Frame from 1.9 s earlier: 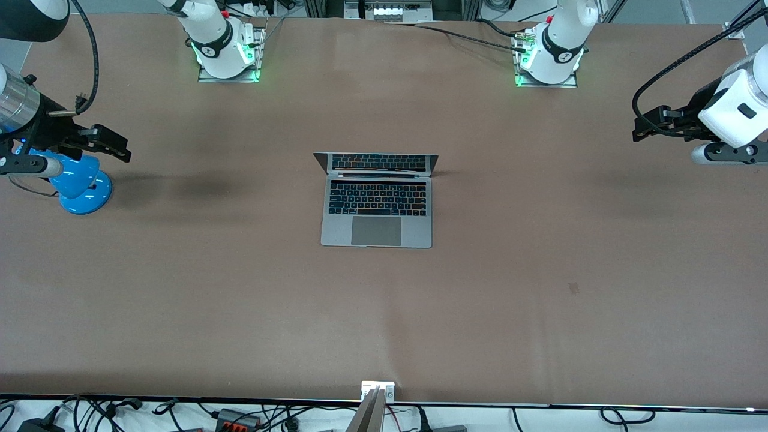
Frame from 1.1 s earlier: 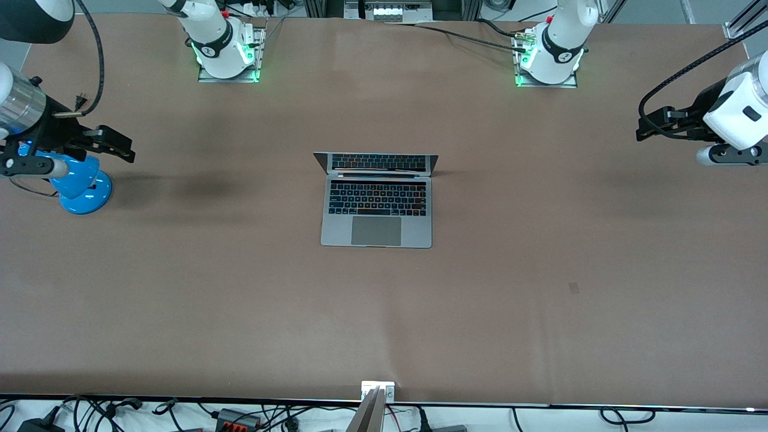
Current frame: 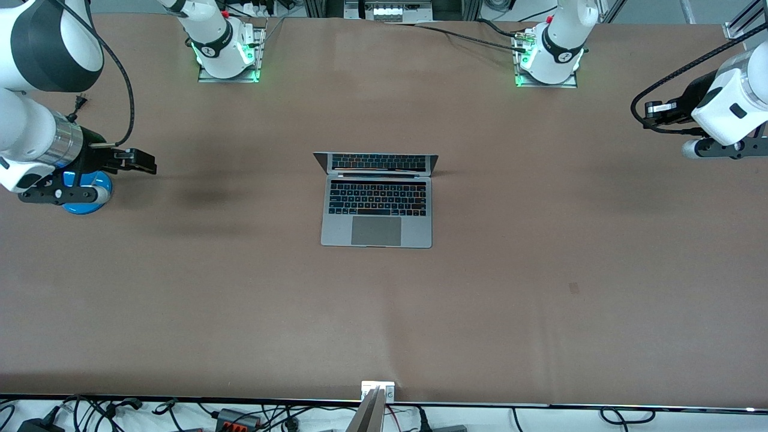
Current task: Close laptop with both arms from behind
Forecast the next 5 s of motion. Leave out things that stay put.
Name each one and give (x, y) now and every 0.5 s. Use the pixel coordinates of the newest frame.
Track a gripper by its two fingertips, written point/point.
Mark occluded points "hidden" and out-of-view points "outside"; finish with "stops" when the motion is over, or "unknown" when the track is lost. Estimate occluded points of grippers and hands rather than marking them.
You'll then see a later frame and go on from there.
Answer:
robot's left gripper: (644, 125)/(644, 125) (633, 121)/(634, 121) (599, 113)/(599, 113) (531, 124)/(531, 124) (476, 132)/(476, 132) (432, 133)/(432, 133) (421, 141)/(422, 141) (421, 148)/(421, 148) (421, 157)/(422, 157) (421, 168)/(421, 168) (419, 177)/(419, 177)
robot's right gripper: (118, 170)/(153, 170) (148, 153)/(153, 153) (186, 114)/(186, 114) (247, 98)/(248, 98) (308, 104)/(309, 104) (331, 119)/(331, 119) (332, 134)/(333, 134) (336, 148)/(336, 148) (332, 156)/(333, 156) (331, 175)/(332, 175) (332, 188)/(332, 188)

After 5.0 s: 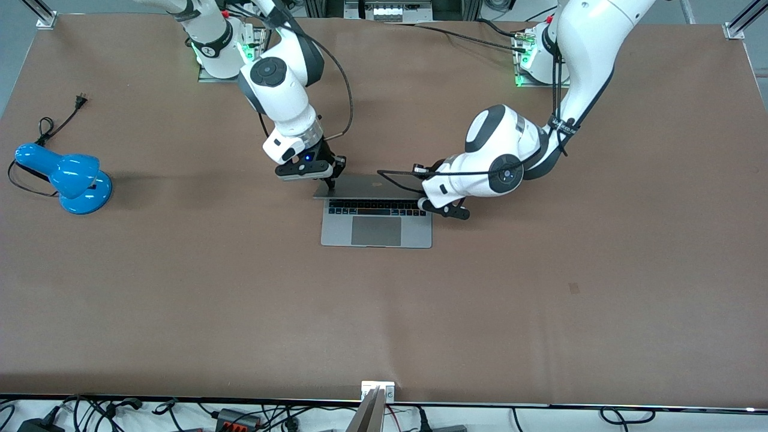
robot's left gripper: (419, 176)/(419, 176) (420, 186)/(420, 186) (417, 196)/(417, 196) (415, 199)/(415, 199) (415, 200)/(415, 200) (422, 203)/(423, 204) (491, 188)/(491, 188) (563, 154)/(565, 154) (600, 128)/(605, 129) (572, 115)/(606, 117) (571, 115)/(616, 118)
robot's right gripper: (332, 187)/(332, 186) (335, 200)/(335, 200) (338, 213)/(338, 213) (342, 221)/(343, 221) (343, 221)/(343, 221) (335, 223)/(335, 223) (298, 204)/(300, 204) (218, 185)/(241, 188) (121, 180)/(165, 186) (51, 178)/(95, 178) (61, 150)/(105, 148)

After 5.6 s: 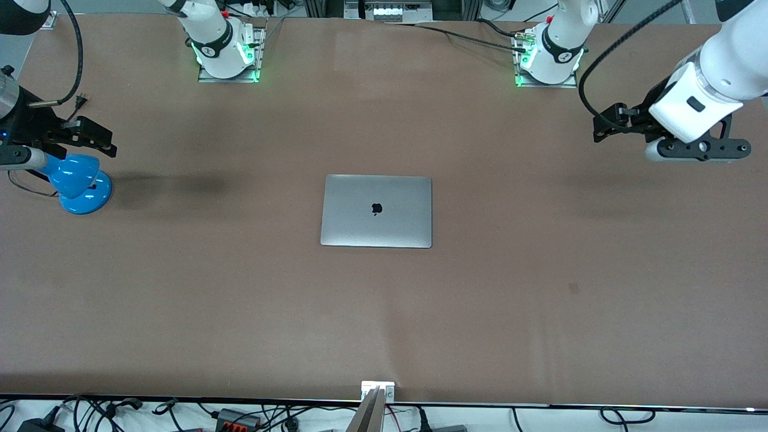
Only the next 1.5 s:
robot's left gripper: (594, 138)/(642, 139) (618, 137)/(665, 137) stops

